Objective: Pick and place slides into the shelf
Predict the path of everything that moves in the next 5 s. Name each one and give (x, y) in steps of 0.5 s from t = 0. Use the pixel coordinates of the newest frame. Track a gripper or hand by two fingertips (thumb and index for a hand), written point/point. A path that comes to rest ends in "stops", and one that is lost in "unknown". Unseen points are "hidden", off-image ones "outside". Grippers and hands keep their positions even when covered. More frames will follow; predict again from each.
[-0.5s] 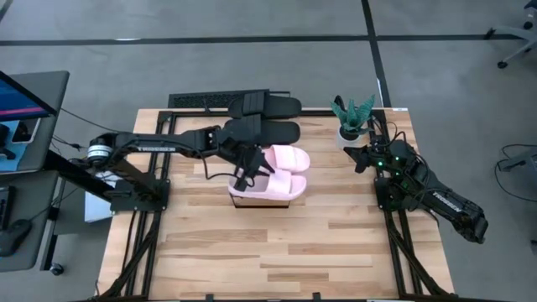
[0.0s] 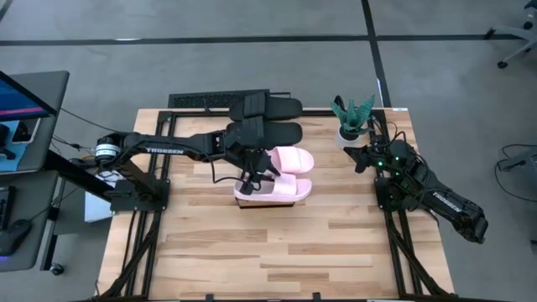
robot's left gripper: (279, 175)/(277, 180) (277, 169)/(274, 178) (262, 161)/(259, 170) (217, 123)/(219, 134) (222, 163)/(221, 172) (212, 174)/(211, 182) (210, 178)/(207, 186) (210, 179)/(208, 187) (213, 186)/(212, 193) (214, 198)/(213, 205) (207, 219)/(205, 225)

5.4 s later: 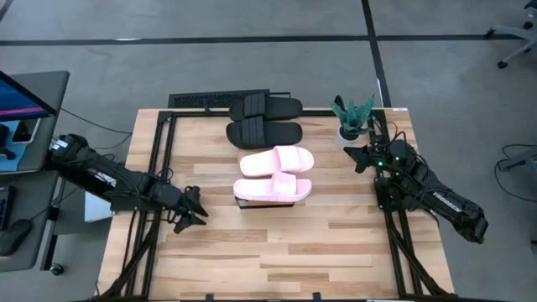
human hand: outside outside outside outside (1, 230)/(15, 220) (0, 237)/(12, 227) stops

